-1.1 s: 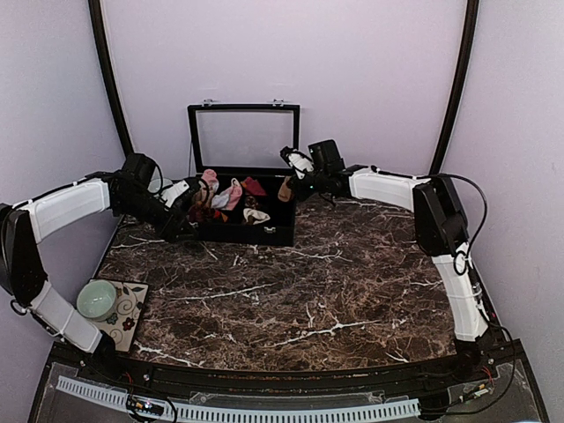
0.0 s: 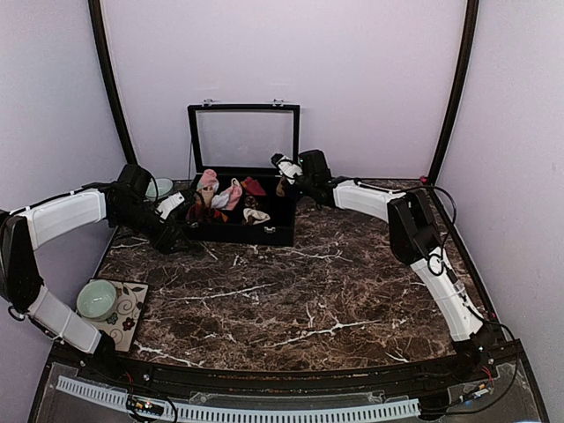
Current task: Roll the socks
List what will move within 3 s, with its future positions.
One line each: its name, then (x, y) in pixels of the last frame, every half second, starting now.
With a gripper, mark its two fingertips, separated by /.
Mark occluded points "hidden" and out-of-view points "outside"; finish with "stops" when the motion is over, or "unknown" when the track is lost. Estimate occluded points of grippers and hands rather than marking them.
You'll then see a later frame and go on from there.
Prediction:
robot's left gripper: (182, 233)/(191, 247) (177, 226)/(188, 240) (152, 218)/(178, 230) (148, 226)/(176, 237) (141, 220)/(170, 229) (131, 222)/(161, 226) (130, 222)/(160, 226)
robot's right gripper: (284, 184)/(288, 179) (280, 191)/(301, 172) (354, 197)/(386, 187) (442, 246)/(474, 252) (436, 229)/(467, 234) (429, 215)/(458, 218) (426, 217)/(455, 219)

